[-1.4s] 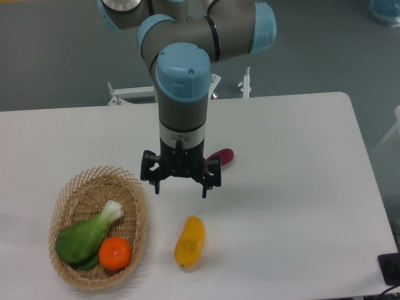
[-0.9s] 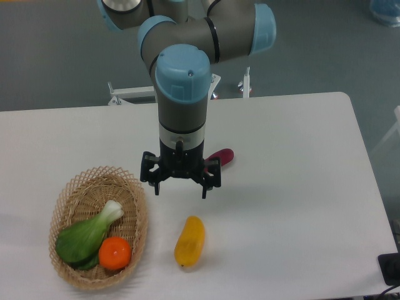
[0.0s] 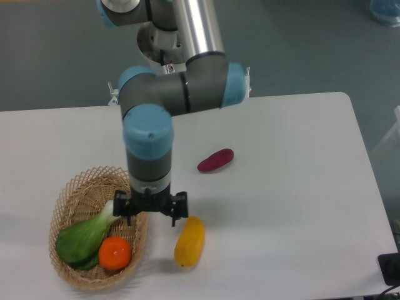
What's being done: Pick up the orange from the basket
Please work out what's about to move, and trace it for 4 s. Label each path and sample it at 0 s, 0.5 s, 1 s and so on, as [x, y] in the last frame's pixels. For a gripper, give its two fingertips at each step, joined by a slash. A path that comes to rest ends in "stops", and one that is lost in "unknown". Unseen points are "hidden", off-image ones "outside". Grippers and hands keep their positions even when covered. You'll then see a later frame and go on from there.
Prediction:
orange: [115, 254] [115, 254] [115, 254] [115, 254] [115, 254] [114, 254] [110, 254] [119, 249] [193, 213]
gripper: [175, 221]/[135, 220] [132, 241]/[94, 240] [131, 247]/[94, 246] [132, 249]/[96, 248] [131, 253]/[95, 252] [129, 253]/[97, 252] [125, 253]/[95, 252] [135, 247]/[103, 244] [207, 212]/[176, 206]

